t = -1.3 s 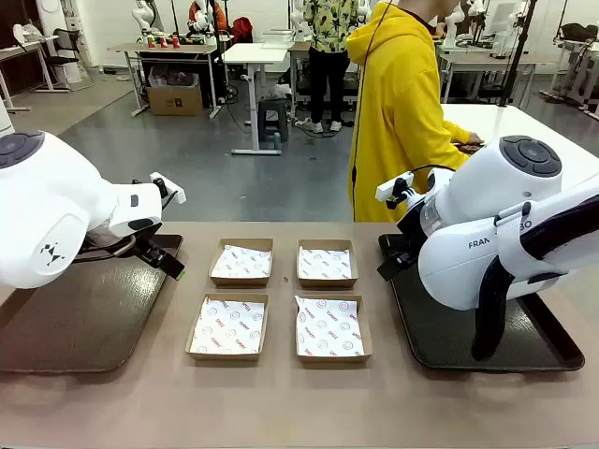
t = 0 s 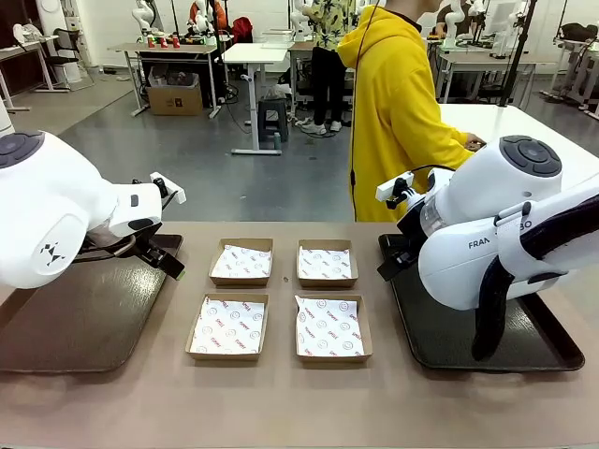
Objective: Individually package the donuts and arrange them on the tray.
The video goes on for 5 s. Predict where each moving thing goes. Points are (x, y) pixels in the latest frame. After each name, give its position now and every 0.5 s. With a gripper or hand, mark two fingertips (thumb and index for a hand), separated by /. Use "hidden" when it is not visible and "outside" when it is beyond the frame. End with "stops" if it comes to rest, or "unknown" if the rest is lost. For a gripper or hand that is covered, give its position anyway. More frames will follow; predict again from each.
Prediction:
small black serving tray: hidden hidden hidden (447, 149) (389, 152) (335, 154) (308, 162) (306, 169) (295, 176) (282, 183) (269, 190)
red glazed donut: hidden hidden hidden (453, 148) (382, 152) (319, 154) (288, 161) (283, 168) (271, 176) (257, 185) (242, 194)
yellow sprinkled donut: hidden hidden hidden hidden hidden (358, 154) (332, 164) (331, 172) (323, 179) (311, 186) (299, 194)
chocolate donut with pink and white sprinkles: hidden hidden hidden (437, 141) (369, 142) (312, 142) (294, 146) (292, 152) (279, 158) (263, 165) (247, 172)
chocolate donut with golden sprinkles: (473, 147) (468, 143) (463, 140) (448, 137) (392, 141) (346, 142) (332, 150) (333, 155) (323, 161) (309, 167) (295, 173)
hand on the left: outside outside outside (428, 144)/(426, 153) (351, 148)/(345, 154) (284, 149)/(277, 153) (259, 153)/(253, 156) (253, 158)/(247, 162) (239, 165)/(231, 170) (221, 173)/(213, 178) (203, 181)/(195, 187)
hand on the right: (478, 147)/(486, 146) (476, 141)/(483, 142) (473, 136)/(480, 137) (462, 133)/(470, 136) (418, 145)/(426, 147) (378, 153)/(387, 155) (361, 165)/(370, 169) (366, 170)/(374, 177) (359, 175)/(367, 182) (347, 180)/(356, 187) (336, 185)/(345, 192)
robot's left gripper: (180, 276)/(150, 256) (173, 278)/(145, 255) (129, 279)/(102, 251) (140, 273)/(112, 252) (115, 208)/(105, 230) (53, 206)/(55, 243) (15, 213)/(19, 252) (24, 215)/(27, 254) stops
robot's right gripper: (414, 255)/(382, 276) (429, 248)/(399, 273) (459, 235)/(428, 267) (448, 243)/(416, 262) (457, 235)/(446, 215) (495, 255)/(498, 218) (525, 258)/(529, 221) (518, 264)/(521, 226) stops

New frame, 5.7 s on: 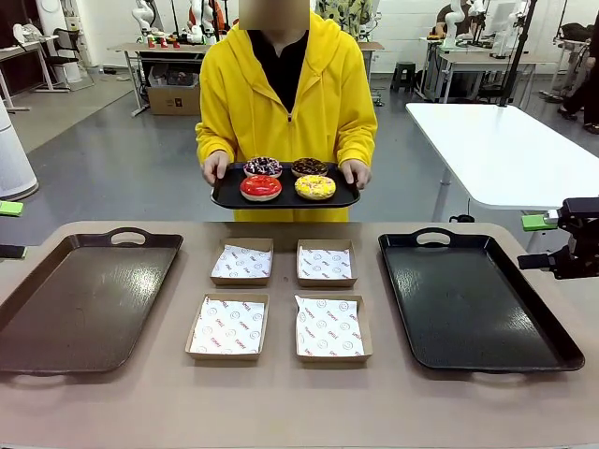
small black serving tray: (285, 185) (295, 178) (301, 174) stops
red glazed donut: (260, 188) (270, 179) (277, 175) (281, 174) stops
yellow sprinkled donut: (315, 187) (323, 180) (329, 177) stops
chocolate donut with pink and white sprinkles: (263, 168) (272, 162) (278, 158) stops
chocolate donut with golden sprinkles: (310, 168) (317, 162) (322, 160) stops
hand on the left: (221, 177)/(213, 184) (231, 170)/(223, 178) (237, 167)/(230, 174) stops
hand on the right: (350, 182)/(360, 188) (355, 178)/(366, 183) (357, 174)/(369, 180) (362, 172)/(372, 178) (368, 170)/(374, 177) stops
robot's left gripper: (22, 215)/(26, 254) (60, 185)/(51, 219) (137, 246)/(104, 254) (193, 285)/(153, 276) (203, 310)/(161, 298) (215, 311)/(171, 303) (215, 312)/(172, 303) (217, 325)/(171, 319) (223, 329)/(176, 327) (212, 331)/(196, 330) (205, 327)/(202, 327)

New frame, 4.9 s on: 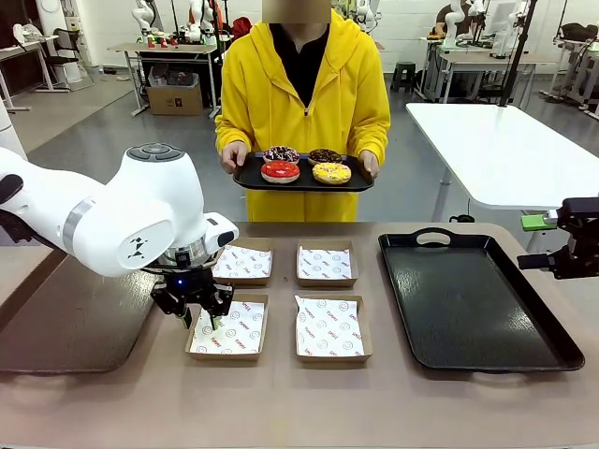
red glazed donut: (280, 171) (280, 170) (278, 169) (277, 167) (278, 167) (280, 168) (280, 169) (274, 169) (245, 184) (233, 217) (235, 220)
paper-lined cardboard box: (227, 327) (231, 327) (232, 327) (230, 293) (222, 235) (225, 220) stops
hand on the left: (240, 165)/(233, 171) (240, 164)/(233, 170) (238, 161)/(231, 168) (238, 160)/(231, 166) (240, 158)/(232, 165) (250, 142)/(238, 155) (259, 165)/(283, 165) (254, 171)/(290, 167) (224, 183)/(264, 180) (212, 209)/(253, 209) (230, 182)/(246, 187)
robot's left gripper: (212, 327)/(195, 326) (205, 329)/(202, 328) (204, 328)/(203, 328) (197, 286)/(197, 286) (185, 221)/(185, 221) (196, 214)/(196, 214) stops

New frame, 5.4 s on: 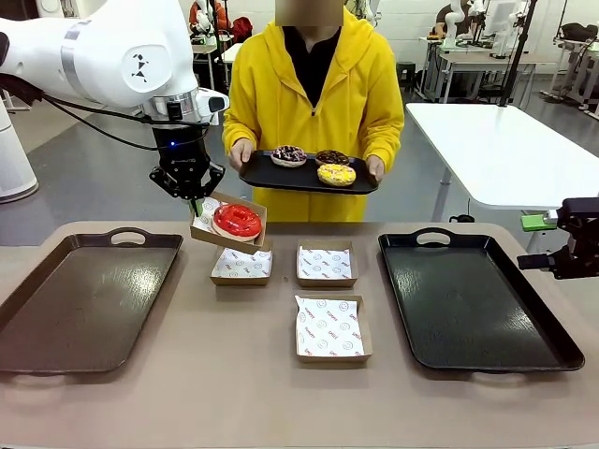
small black serving tray: (309, 172) (302, 172) (296, 173) (298, 171) (304, 168) stops
red glazed donut: (237, 223) (190, 233) (143, 244) (116, 256) (107, 264) (104, 268) (85, 292) (86, 297) (86, 302) (90, 310) (98, 320)
chocolate donut with pink and white sprinkles: (288, 156) (281, 157) (274, 159) (277, 157) (282, 154) (284, 152) stops
chocolate donut with golden sprinkles: (331, 159) (325, 160) (318, 161) (320, 159) (325, 156) (326, 153) stops
paper-lined cardboard box: (228, 223) (180, 232) (131, 242) (102, 254) (93, 262) (90, 266) (72, 289) (72, 294) (73, 299) (76, 308) (83, 319)
hand on the left: (244, 161)/(240, 169) (237, 163)/(232, 172) (229, 166)/(225, 174) (233, 164)/(227, 172) (239, 160)/(234, 167) (240, 158)/(236, 166) stops
hand on the right: (373, 173)/(378, 181) (366, 172)/(372, 179) (360, 171)/(366, 177) (362, 170)/(367, 176) (366, 167)/(372, 174) (366, 166)/(373, 172) outside outside (368, 163)/(373, 170) stops
robot's left gripper: (198, 214)/(197, 214) (160, 206)/(160, 206) (94, 228)/(93, 228) (59, 255)/(58, 255) (58, 255)/(58, 255) (57, 257)/(57, 257) (38, 280)/(37, 280) (39, 292)/(39, 292) (40, 291)/(39, 291) (42, 299)/(42, 299) (51, 313)/(51, 313)
robot's right gripper: (518, 264)/(520, 226) (478, 259)/(458, 227) (424, 271)/(385, 253) (399, 285)/(358, 274) (398, 285)/(358, 274) (399, 286)/(356, 277) (384, 308)/(335, 306) (389, 332)/(340, 329) (388, 335)/(339, 331) stops

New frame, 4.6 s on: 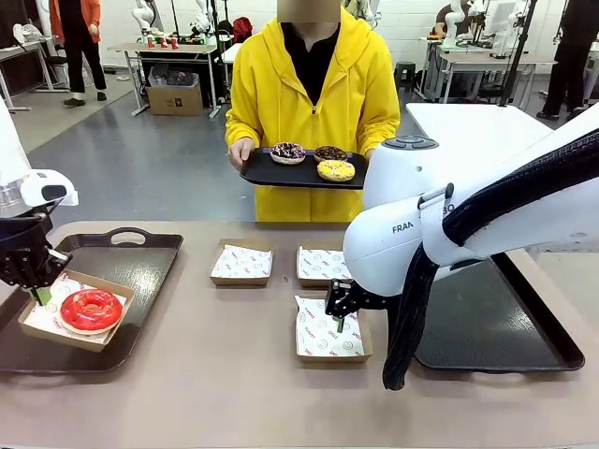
red glazed donut: (91, 311) (99, 322) (101, 323) (98, 329) stops
yellow sprinkled donut: (336, 170) (335, 170) (335, 170) (336, 169) (336, 170) (336, 170) (335, 169) (335, 167) (331, 160) (327, 152) (326, 156)
paper-lined cardboard box: (77, 310) (85, 321) (87, 323) (86, 331) stops
paper-lined cardboard box: (332, 328) (332, 328) (332, 328) (332, 328) (328, 326) (325, 323) (335, 263) (342, 213) (341, 202) stops
hand on the left: (244, 159)/(240, 167) (243, 159)/(240, 167) (243, 159)/(239, 167) (244, 159)/(240, 167) (244, 159)/(240, 167) (244, 159)/(240, 167) (244, 158)/(240, 167) (241, 151)/(237, 164) (265, 151)/(270, 157) (296, 152)/(313, 150) (308, 152)/(331, 145)
robot's left gripper: (44, 302)/(43, 302) (53, 314)/(52, 314) (68, 315)/(43, 316) (72, 314)/(39, 315) (80, 311)/(32, 312) (84, 309)/(34, 312) (49, 263)/(14, 289) outside outside stops
robot's right gripper: (390, 333)/(341, 329) (390, 339)/(342, 334) (381, 343)/(348, 340) (376, 343)/(351, 340) (362, 341)/(362, 341) (361, 338)/(361, 338) (373, 269)/(373, 269) (381, 214)/(380, 214) (375, 196)/(374, 196) (371, 203)/(370, 203) (370, 202)/(370, 202)

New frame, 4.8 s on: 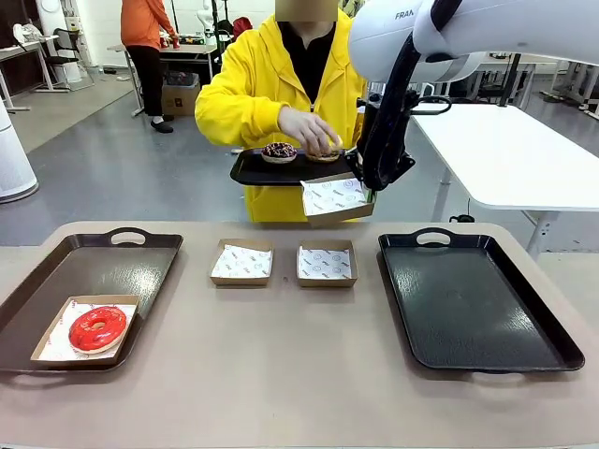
small black serving tray: (299, 166) (301, 168) (303, 170) (297, 171) (285, 172) (285, 174) (291, 172) (303, 167) (307, 166) stops
yellow sprinkled donut: (324, 147) (329, 169) (335, 190) (335, 200) (333, 201) (376, 207) (420, 234) (436, 252) stops
chocolate donut with pink and white sprinkles: (279, 152) (280, 154) (282, 156) (275, 158) (264, 159) (263, 161) (270, 159) (282, 154) (286, 153) stops
chocolate donut with golden sprinkles: (323, 154) (324, 155) (325, 155) (319, 157) (308, 159) (307, 161) (313, 159) (324, 155) (328, 154) stops
paper-lined cardboard box: (338, 198) (338, 199) (339, 199) (339, 200) (339, 200) (383, 205) (429, 231) (446, 249) stops
hand on the left: (314, 152)/(338, 145) (298, 151)/(321, 145) (281, 150)/(304, 146) (253, 156)/(263, 157) (222, 166)/(217, 172) (221, 168)/(215, 174) (228, 165)/(222, 172) (241, 159)/(235, 166) (245, 158)/(239, 164) stops
hand on the right: outside outside outside outside (349, 167)/(354, 173) (348, 170)/(354, 175) (354, 168)/(361, 174) (365, 164)/(371, 172) (369, 164)/(375, 171) stops
robot's left gripper: outside outside outside outside outside (14, 184)/(3, 226) (99, 164)/(70, 194) (165, 200)/(129, 216) (207, 224)/(168, 228) (231, 238)/(192, 236) (228, 238)/(189, 236)
robot's right gripper: (370, 202)/(370, 202) (370, 202)/(370, 202) (370, 202)/(370, 202) (370, 202)/(370, 202) (370, 202)/(370, 202) (414, 204)/(414, 204) (474, 237)/(474, 237) (488, 258)/(488, 258) stops

